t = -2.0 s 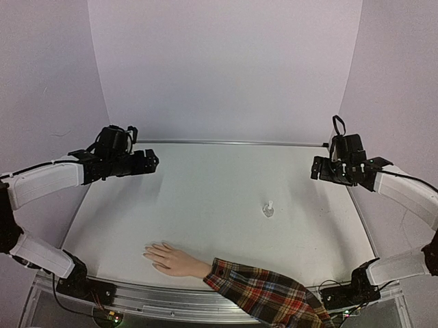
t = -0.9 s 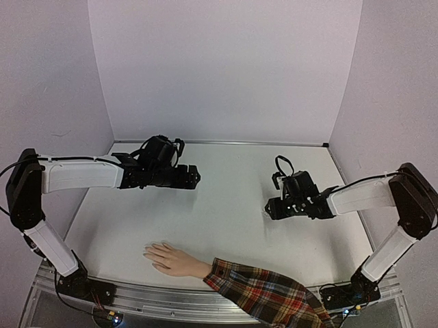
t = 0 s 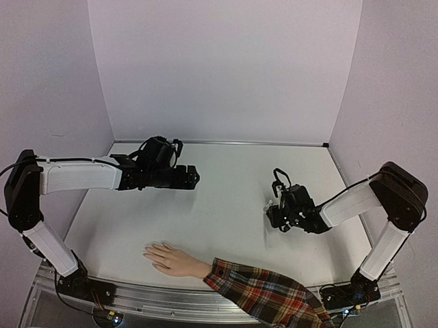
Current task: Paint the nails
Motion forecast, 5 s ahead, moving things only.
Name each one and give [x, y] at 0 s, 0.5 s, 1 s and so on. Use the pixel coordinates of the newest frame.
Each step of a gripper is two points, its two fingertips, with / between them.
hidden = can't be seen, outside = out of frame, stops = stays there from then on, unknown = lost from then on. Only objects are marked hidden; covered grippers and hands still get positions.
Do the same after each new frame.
clear glass nail polish bottle: [268, 211] [258, 210] [234, 209] [224, 208] [222, 207] [216, 192] [215, 172] [216, 164] stops
white nail polish brush cap: [270, 204] [262, 202] [238, 200] [227, 198] [225, 196] [214, 181] [211, 160] [211, 152] stops
left gripper: [199, 176]/[198, 180] [205, 177]/[205, 181] [223, 184]/[222, 187] [232, 191]/[231, 194] [232, 193]/[231, 195] [219, 176]/[218, 179] [216, 155]/[215, 158] [216, 146]/[216, 149] [217, 148]/[216, 151] [221, 149]/[221, 153] [210, 145]/[210, 148]
right gripper: [266, 214]/[270, 208] [257, 214]/[261, 209] [236, 213]/[239, 209] [225, 211]/[228, 207] [225, 210]/[227, 206] [228, 196]/[229, 193] [228, 172]/[230, 169] [216, 170]/[219, 166] [208, 169]/[212, 164] stops

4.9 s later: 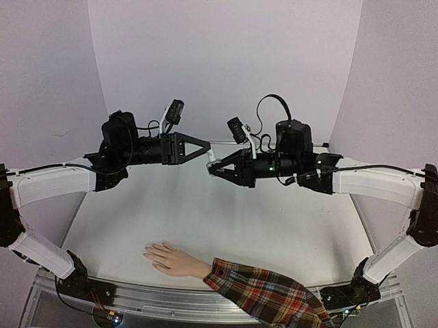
clear glass nail polish bottle: [214, 167] [213, 160] [214, 155] [208, 156] [201, 161] [199, 159] [203, 152] [201, 152] [200, 150] [195, 150] [199, 150]
white nail polish brush cap: [211, 154] [210, 147] [211, 142] [203, 143] [197, 148] [195, 146] [198, 140] [195, 141] [196, 136] [191, 136] [195, 137]
left gripper: [209, 144]/[209, 147] [212, 145]/[212, 148] [217, 138]/[217, 141] [213, 137]/[214, 141] [201, 135]/[202, 138] [202, 140]/[202, 143] [203, 136]/[203, 139] [203, 137]/[203, 140] [195, 129]/[196, 132] stops
right gripper: [209, 170]/[211, 166] [207, 163]/[211, 159] [208, 158]/[215, 153] [202, 159]/[210, 153] [195, 164]/[199, 159] [194, 163]/[197, 158] [197, 154]/[204, 151] [195, 155]/[201, 150] [194, 153]/[197, 149] [189, 153]/[192, 148] [193, 153]/[197, 149]

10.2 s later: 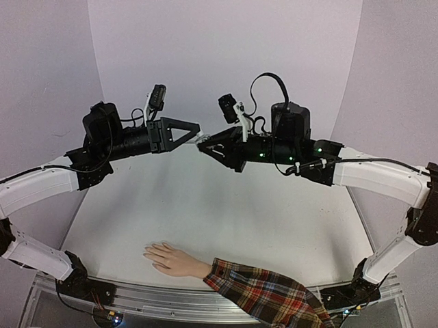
clear glass nail polish bottle: [203, 143] [197, 148] [199, 146] [206, 150] [208, 154] [206, 156] [204, 158] [203, 159] [203, 159] [210, 159] [216, 159]
white nail polish brush cap: [199, 132] [191, 135] [193, 133] [201, 137] [202, 142] [198, 145] [195, 147] [193, 146] [191, 145] [186, 142] [182, 140]
left gripper: [199, 126]/[200, 130] [199, 126]/[200, 130] [200, 125]/[201, 128] [207, 132]/[207, 135] [203, 134]/[204, 137] [203, 139]/[203, 142] [202, 144]/[202, 148] [201, 144]/[200, 147] [198, 143]/[198, 146] [193, 139]/[193, 142] [188, 135]/[187, 138]
right gripper: [198, 147]/[203, 141] [192, 152]/[198, 147] [192, 148]/[203, 143] [200, 152]/[210, 147] [203, 158]/[212, 150] [200, 160]/[210, 152] [198, 162]/[208, 154] [198, 163]/[208, 155] [198, 163]/[207, 155] [205, 164]/[215, 155] [212, 164]/[222, 156]

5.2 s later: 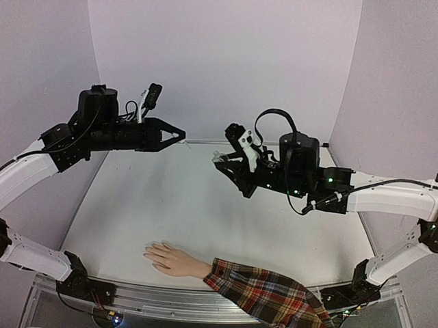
clear glass nail polish bottle: [220, 159] [295, 144] [305, 149] [309, 153] [309, 154] [308, 154] stops
white nail polish brush cap: [180, 139] [151, 195] [145, 227] [141, 240] [141, 240] stops
left gripper: [185, 133]/[185, 137] [157, 192]/[156, 195] [147, 221]/[147, 224] [142, 234]/[141, 237] [142, 235]/[141, 238] stops
right gripper: [215, 164]/[225, 156] [287, 148]/[300, 143] [298, 152]/[311, 147] [302, 155]/[315, 151] [302, 156]/[315, 152] [301, 157]/[314, 153] stops

